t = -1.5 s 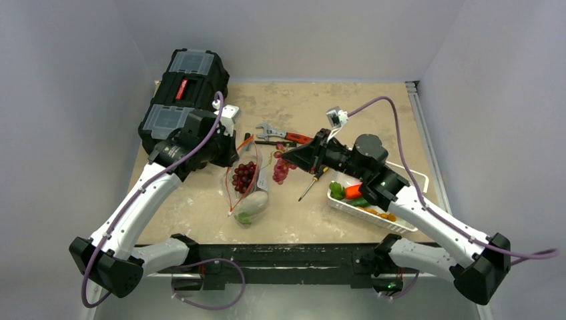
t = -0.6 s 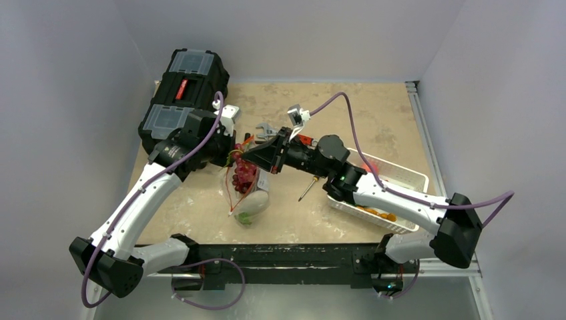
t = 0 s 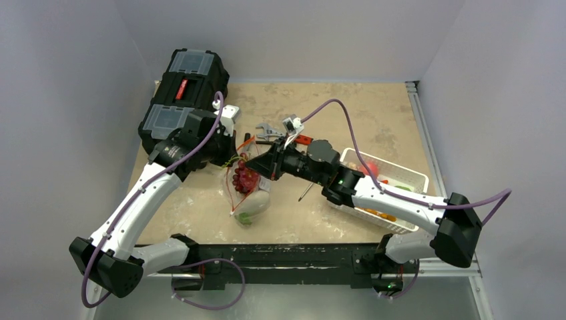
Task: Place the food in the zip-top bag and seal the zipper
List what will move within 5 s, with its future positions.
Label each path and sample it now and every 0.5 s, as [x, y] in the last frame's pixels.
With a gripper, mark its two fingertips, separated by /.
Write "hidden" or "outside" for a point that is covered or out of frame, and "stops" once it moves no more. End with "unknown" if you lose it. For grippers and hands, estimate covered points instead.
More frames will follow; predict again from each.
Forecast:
pink peach: [369, 170] [369, 170] [369, 170] [369, 170] [369, 170] hidden hidden hidden [367, 171] [368, 168] [360, 158]
robot's right gripper: [246, 164]/[246, 164] [246, 175]/[247, 175] [244, 164]/[252, 161] [247, 161]/[259, 157] [268, 151]/[283, 147] [326, 140]/[344, 143] [368, 154]/[384, 167] [363, 163]/[378, 180] [361, 166]/[374, 180] [363, 164]/[374, 175] [362, 156]/[372, 166]

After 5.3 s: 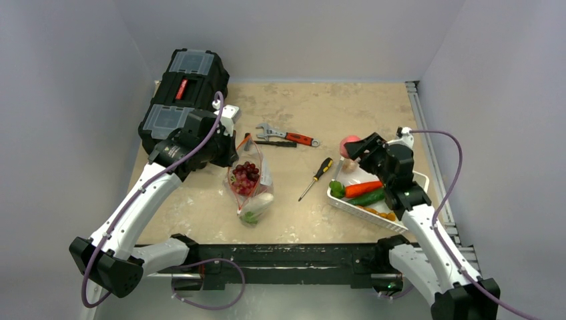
pink peach: [351, 147] [284, 159] [254, 169] [248, 173] [253, 177] [258, 181] stops
robot's right gripper: [346, 145]/[356, 152] [281, 163]/[292, 157] [247, 178]/[258, 167] [242, 174]/[256, 165] [244, 173]/[264, 161] [259, 160]/[278, 151] [308, 146]/[327, 147] [352, 152]/[366, 161] [350, 161]/[360, 170] stops

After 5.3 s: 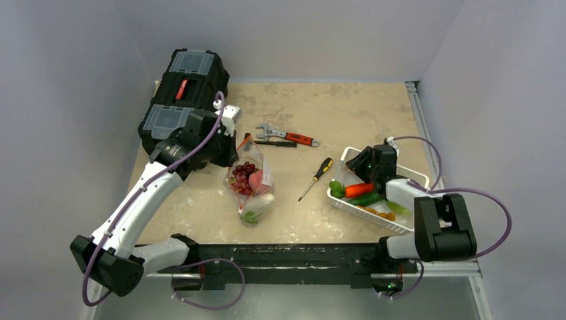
beige garlic bulb: [351, 166] [348, 160] [334, 156] [270, 156] hidden hidden [249, 168] stops
robot's right gripper: [348, 164]/[353, 169] [354, 155]/[360, 160] [324, 154]/[330, 156] [265, 161]/[272, 157] [240, 167]/[248, 162] [241, 170]/[255, 160] [243, 169]/[257, 160] [272, 155]/[288, 149] [341, 144]/[353, 150] [357, 167]/[365, 175] [359, 176]/[366, 186]

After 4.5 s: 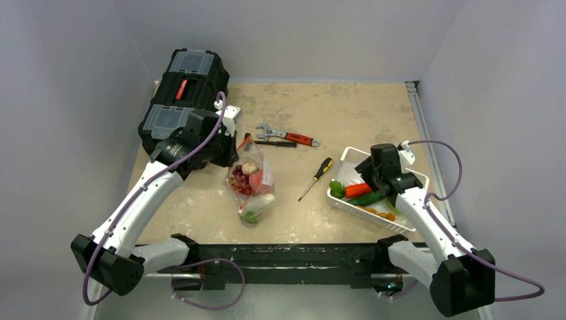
orange carrot with green leaves: [356, 188] [356, 188] [355, 185] [354, 177] [353, 169] [326, 156] [286, 158] [247, 160] [245, 168] [244, 175] [244, 182]
robot's right gripper: [358, 167]/[365, 176] [359, 177]/[366, 186] [358, 180]/[364, 189] [357, 181]/[361, 188] [362, 170]/[367, 176] [327, 144]/[332, 147] [268, 145]/[274, 143] [239, 153]/[247, 149] [237, 158]/[246, 154] [241, 174]/[249, 170] [234, 185]/[243, 182]

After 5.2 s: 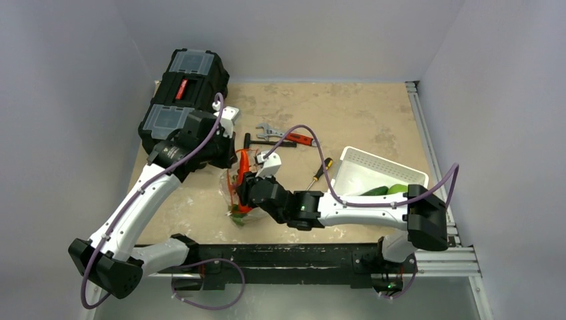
clear zip-top bag with orange zipper: [245, 186] [245, 186] [247, 186] [246, 185] [246, 184] [244, 182] [241, 179] [238, 177] [238, 178] stops
robot's left gripper: [236, 159]/[236, 159] [236, 157]/[236, 157] [237, 157]/[237, 157] [237, 157]/[237, 157] [236, 157]/[236, 157] [228, 155]/[228, 155] stops
robot's right gripper: [238, 187]/[247, 185] [240, 178]/[248, 178] [235, 177]/[253, 175] [244, 174]/[262, 169] [252, 186]/[258, 185] [256, 174]/[256, 174] [251, 177]/[251, 177] [252, 172]/[252, 172] [252, 172]/[252, 172] [255, 175]/[256, 175] [236, 171]/[239, 170]

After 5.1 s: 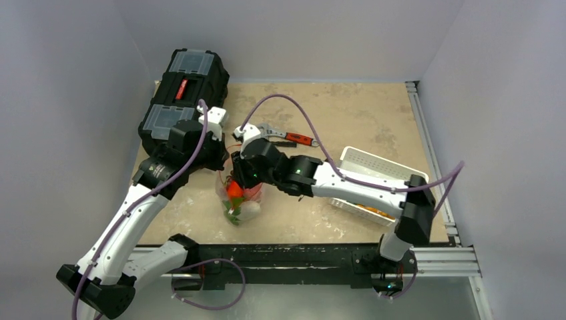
dark green cucumber: hidden hidden hidden hidden [368, 196] [368, 196] [369, 197] [367, 193] [363, 182] [344, 166] [289, 164]
robot's right gripper: [232, 178]/[235, 176] [231, 195]/[234, 193] [241, 168]/[251, 163] [254, 164]/[269, 157] [318, 152]/[338, 157] [362, 166]/[381, 184] [367, 183]/[381, 201] [365, 186]/[370, 193] [365, 180]/[370, 187] [358, 152]/[362, 156] [277, 161]/[281, 158]

